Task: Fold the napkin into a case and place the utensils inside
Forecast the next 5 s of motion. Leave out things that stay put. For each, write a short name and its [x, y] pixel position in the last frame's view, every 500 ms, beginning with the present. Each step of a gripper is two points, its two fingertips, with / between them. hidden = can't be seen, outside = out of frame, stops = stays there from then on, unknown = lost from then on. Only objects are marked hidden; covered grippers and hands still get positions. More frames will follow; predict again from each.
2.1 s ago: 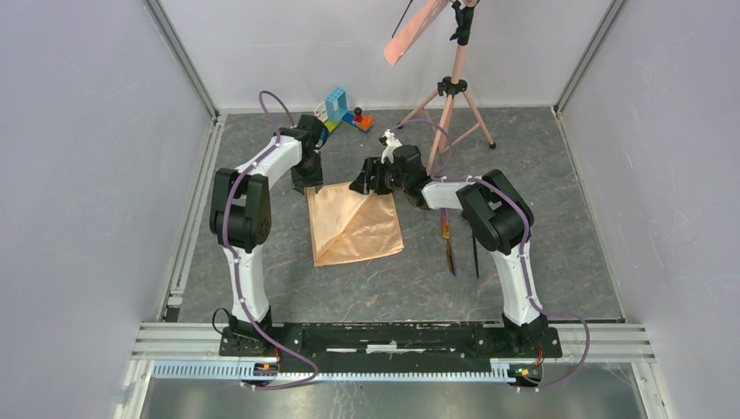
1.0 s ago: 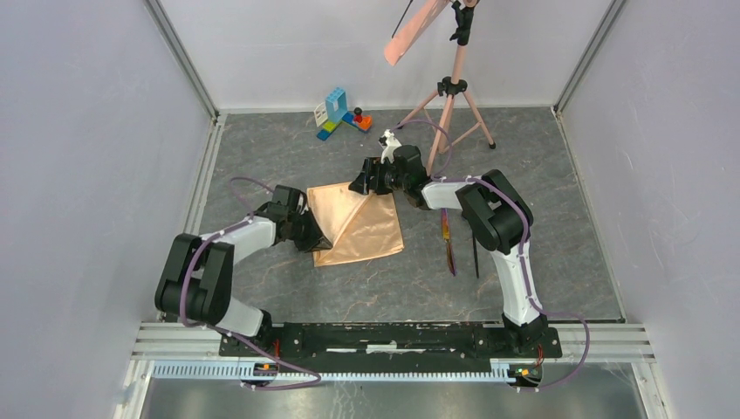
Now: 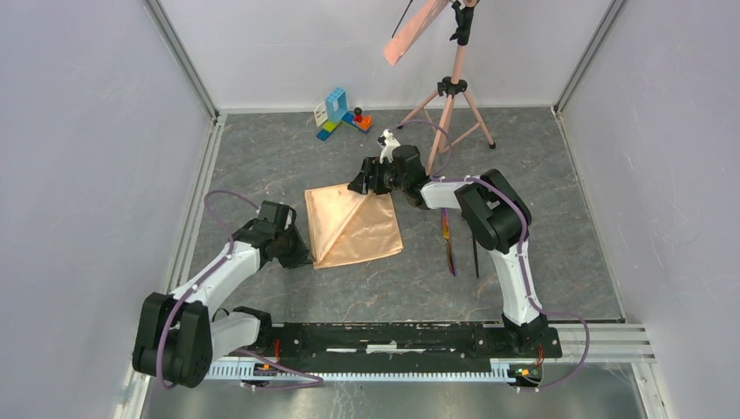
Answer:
peach satin napkin: [353, 223] [353, 223] [352, 223] [352, 223] [351, 223] [351, 223] [359, 226] [373, 230] stops
robot's left gripper: [312, 260]/[313, 259] [324, 251]/[325, 250] [322, 258]/[323, 257] [320, 258]/[321, 257] [311, 233]/[323, 224] [293, 213]/[307, 199] [288, 214]/[304, 201] [288, 220]/[305, 208] [297, 237]/[314, 224] stops
robot's right gripper: [350, 187]/[365, 185] [349, 187]/[364, 185] [344, 189]/[361, 184] [333, 213]/[348, 207] [335, 213]/[350, 206] [338, 222]/[349, 215] [355, 245]/[359, 241] [392, 251]/[396, 246] [370, 261]/[385, 241] [356, 276]/[368, 264] [357, 277]/[366, 267]

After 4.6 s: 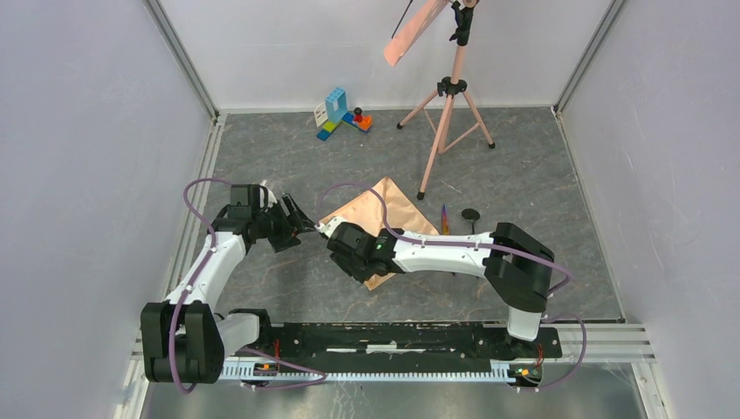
robot's left gripper: [300, 240]/[317, 227] [302, 239]/[318, 226] [299, 237]/[315, 224] [298, 237]/[315, 222] [320, 252]/[331, 233] [327, 251]/[337, 232] [322, 251]/[334, 233] [319, 256]/[335, 236] [327, 249]/[338, 230] [334, 241]/[342, 225] [336, 233]/[336, 233]

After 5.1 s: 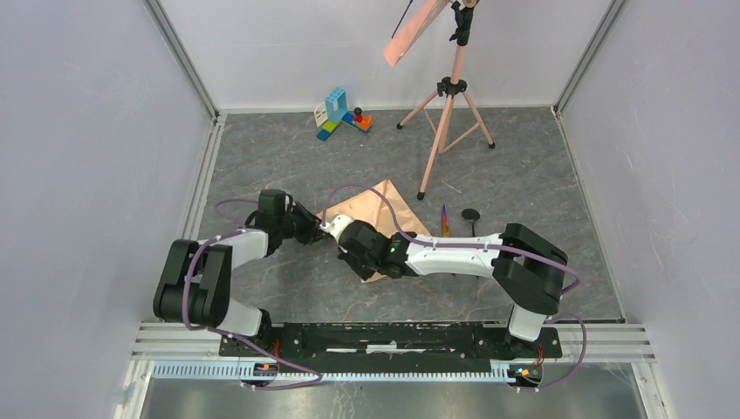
peach satin napkin: [377, 229] [300, 234] [268, 255] [310, 255] [312, 255] stops
robot's left gripper: [335, 228]/[335, 228] [257, 206]/[257, 206] [293, 216]/[293, 216] [341, 215]/[354, 214] [334, 243]/[353, 244] [346, 279]/[359, 281] [350, 287]/[356, 288] [355, 285]/[357, 286] [354, 285]/[357, 285] [360, 284]/[364, 285] [349, 271]/[368, 275]
robot's right gripper: [357, 266]/[357, 266] [274, 263]/[274, 263] [295, 268]/[295, 268] [354, 274]/[356, 273] [365, 279]/[372, 275] [364, 284]/[366, 283] [365, 285]/[365, 285] [365, 285]/[365, 285] [364, 285]/[364, 285] [365, 285]/[365, 285] [371, 289]/[375, 287]

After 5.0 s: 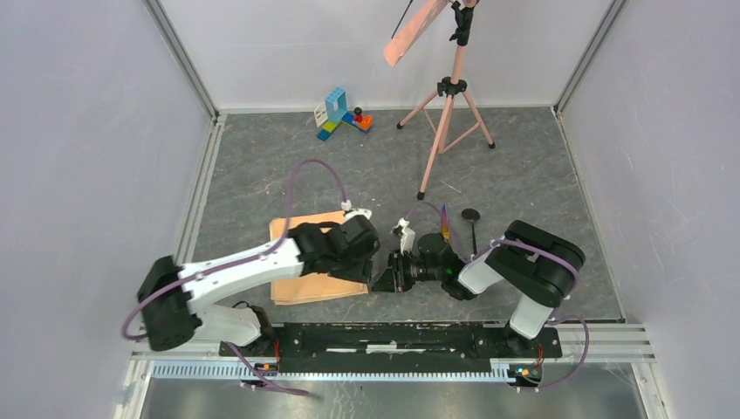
peach satin napkin: [317, 258] [317, 257] [316, 256] [329, 254] [350, 253] [355, 254] [355, 254] [354, 254] [353, 253] [357, 253] [364, 250]
robot's left gripper: [351, 273]/[369, 277] [314, 253]/[340, 255] [282, 231]/[309, 223] [291, 218]/[312, 205] [304, 230]/[323, 216] [305, 240]/[321, 226] [299, 248]/[315, 234] [295, 253]/[312, 238] [299, 242]/[318, 228] [300, 236]/[319, 223] [273, 226]/[296, 213]
robot's right gripper: [371, 289]/[374, 287] [355, 285]/[366, 277] [358, 279]/[364, 274] [374, 262]/[384, 255] [398, 245]/[418, 230] [355, 209]/[363, 205] [350, 207]/[355, 205] [348, 201]/[356, 197] [377, 231]/[380, 228] [405, 237]/[411, 233] [364, 274]/[378, 249]

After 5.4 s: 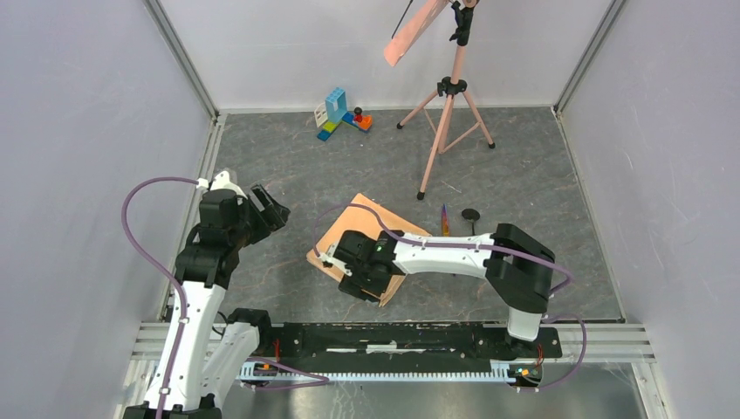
robot's left gripper: [263, 223]/[286, 209] [263, 223]/[286, 210] [263, 223]/[286, 210] [283, 253]/[303, 233] [313, 278]/[323, 250] [322, 270]/[326, 258] [309, 253]/[309, 253] [325, 243]/[325, 243] [334, 235]/[334, 235] [338, 231]/[338, 231] [339, 231]/[339, 231]
robot's right gripper: [371, 302]/[380, 281] [371, 310]/[379, 290] [374, 296]/[375, 294] [370, 296]/[370, 296] [366, 292]/[366, 292] [363, 292]/[363, 292] [363, 304]/[363, 304] [376, 302]/[376, 302] [384, 289]/[384, 289] [386, 284]/[386, 283] [382, 276]/[389, 269]

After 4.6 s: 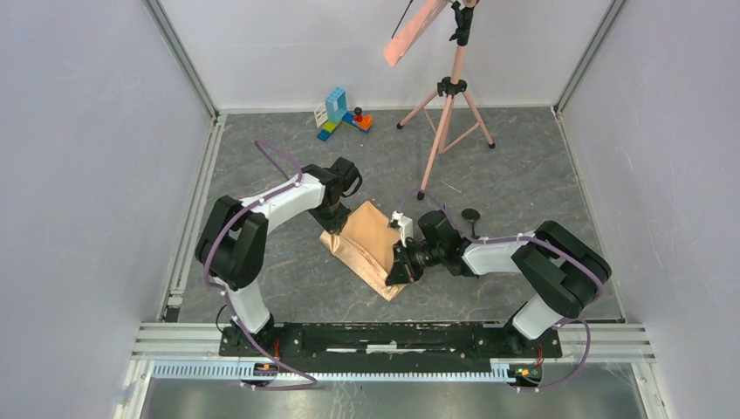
robot's left gripper: [337, 231]/[337, 231] [339, 231]/[339, 231] [341, 228]/[341, 228] [348, 227]/[348, 227] [346, 223]/[363, 215] [342, 220]/[356, 215] [351, 220]/[352, 220] [356, 220]/[361, 219] [338, 222]/[351, 220] [343, 225]/[345, 224] [355, 223]/[355, 223]

